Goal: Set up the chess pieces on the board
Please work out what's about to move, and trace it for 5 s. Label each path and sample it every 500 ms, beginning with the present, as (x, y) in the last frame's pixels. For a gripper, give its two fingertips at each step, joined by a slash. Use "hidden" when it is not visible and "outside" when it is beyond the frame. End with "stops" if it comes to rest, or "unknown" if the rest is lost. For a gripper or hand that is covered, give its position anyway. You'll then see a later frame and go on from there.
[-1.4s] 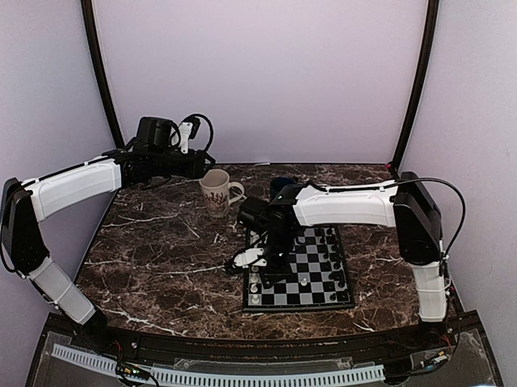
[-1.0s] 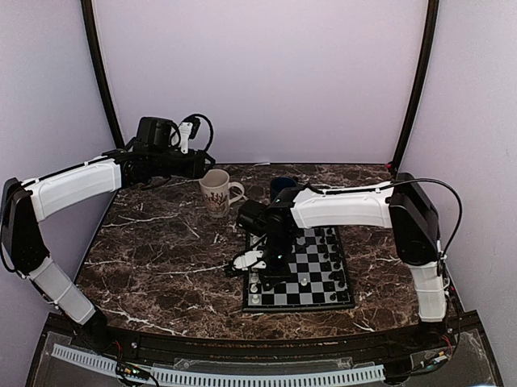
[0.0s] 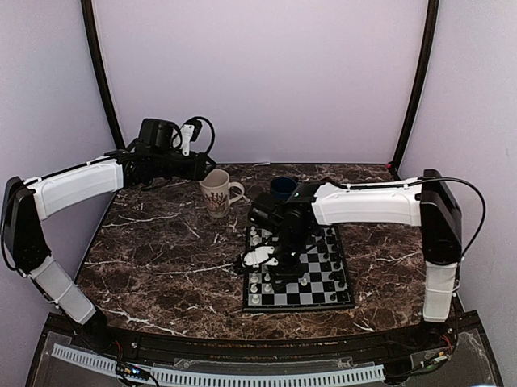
right gripper: (275, 286)/(281, 289) (302, 279)/(308, 282) (303, 280)/(308, 283) (302, 281)/(307, 283) (290, 286)/(295, 287) (279, 291)/(284, 292) (294, 282)/(300, 284) (299, 279)/(305, 281) (297, 281)/(302, 282) (282, 291)/(287, 291) (268, 299)/(272, 300)

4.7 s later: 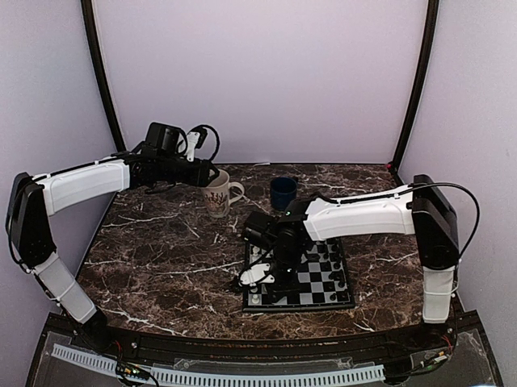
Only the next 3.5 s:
left gripper: (219, 172)/(217, 175) (220, 173)/(218, 176) (220, 173)/(218, 176) (220, 172)/(218, 175) (220, 172)/(218, 175) (216, 169)/(214, 174) (208, 165)/(206, 171) (201, 161)/(197, 169)
right gripper: (271, 300)/(275, 301) (265, 299)/(270, 300) (265, 299)/(270, 300) (265, 298)/(270, 299) (265, 296)/(271, 299) (286, 270)/(293, 273) (324, 223)/(330, 230) (361, 177)/(367, 186)

